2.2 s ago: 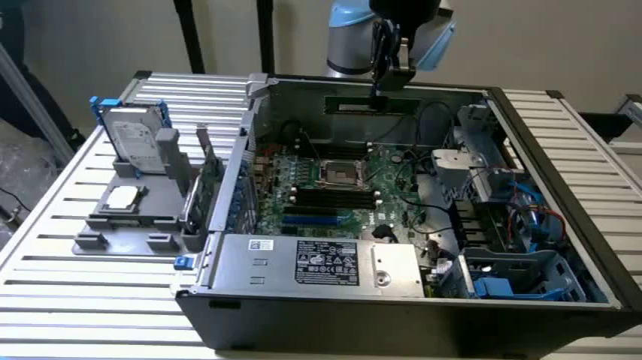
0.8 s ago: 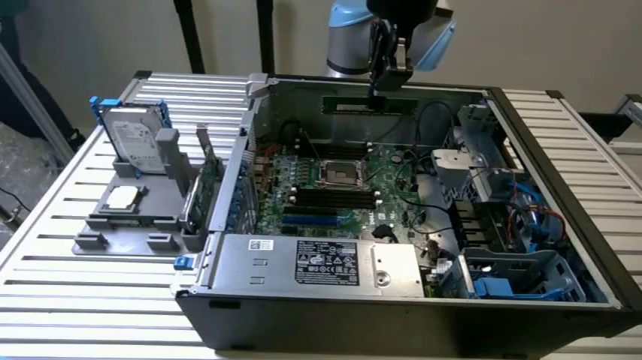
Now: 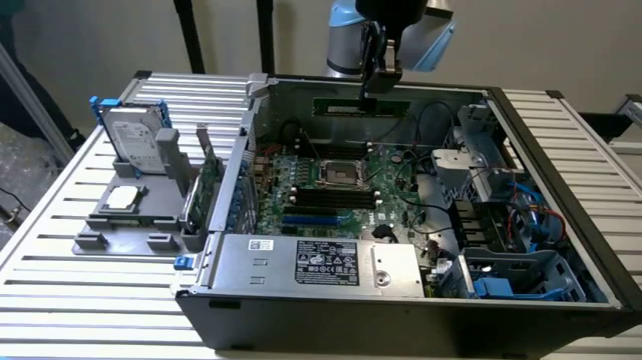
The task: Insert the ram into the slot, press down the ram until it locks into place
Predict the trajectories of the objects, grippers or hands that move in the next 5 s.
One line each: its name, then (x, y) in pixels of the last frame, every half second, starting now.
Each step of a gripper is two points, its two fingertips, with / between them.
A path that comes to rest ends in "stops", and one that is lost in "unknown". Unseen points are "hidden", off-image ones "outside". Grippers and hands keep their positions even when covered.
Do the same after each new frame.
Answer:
green RAM stick: (361, 108) (361, 108) (361, 108) (361, 108) (360, 109) (360, 109) (358, 112) (355, 116) (351, 121) (348, 127) (346, 134)
gripper: (369, 101)/(369, 102) (369, 101)/(369, 102) (369, 101)/(369, 102) (369, 102)/(369, 103) (368, 102)/(369, 103) (369, 102)/(369, 103) (367, 103)/(368, 104) (364, 107)/(364, 109) (359, 113)/(360, 114) (356, 118)/(356, 119) (354, 123)/(354, 125)

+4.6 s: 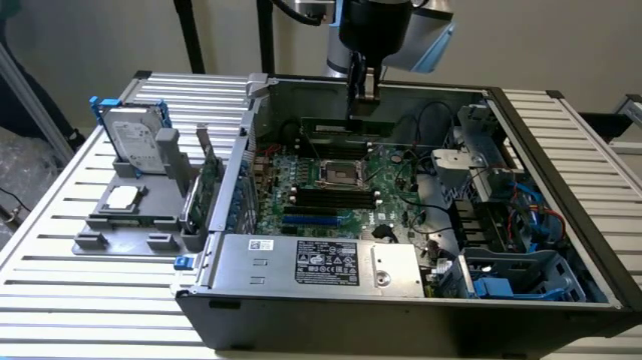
green RAM stick: (347, 128) (346, 135) (345, 142) (344, 148) (344, 154) (343, 159) (342, 164) (340, 168) (339, 173) (337, 177) (338, 181)
gripper: (356, 119)/(356, 120) (354, 125)/(354, 126) (353, 133)/(353, 134) (352, 139)/(352, 141) (351, 144)/(351, 146) (350, 149)/(350, 150) (349, 153)/(349, 155) (347, 157)/(347, 159) (344, 161)/(344, 163) (343, 165)/(344, 167) (343, 169)/(343, 171)

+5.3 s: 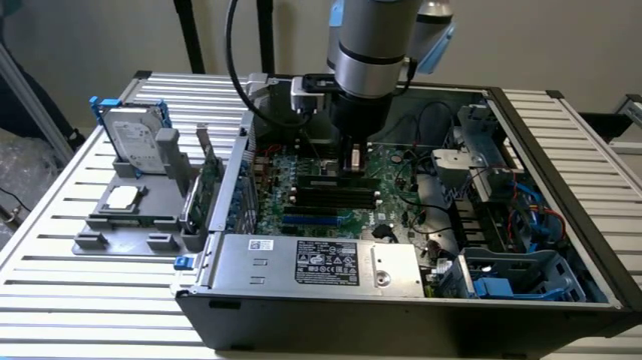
gripper: (344, 172)/(344, 173) (344, 176)/(344, 177) (343, 179)/(343, 181) (342, 182)/(342, 184) stops

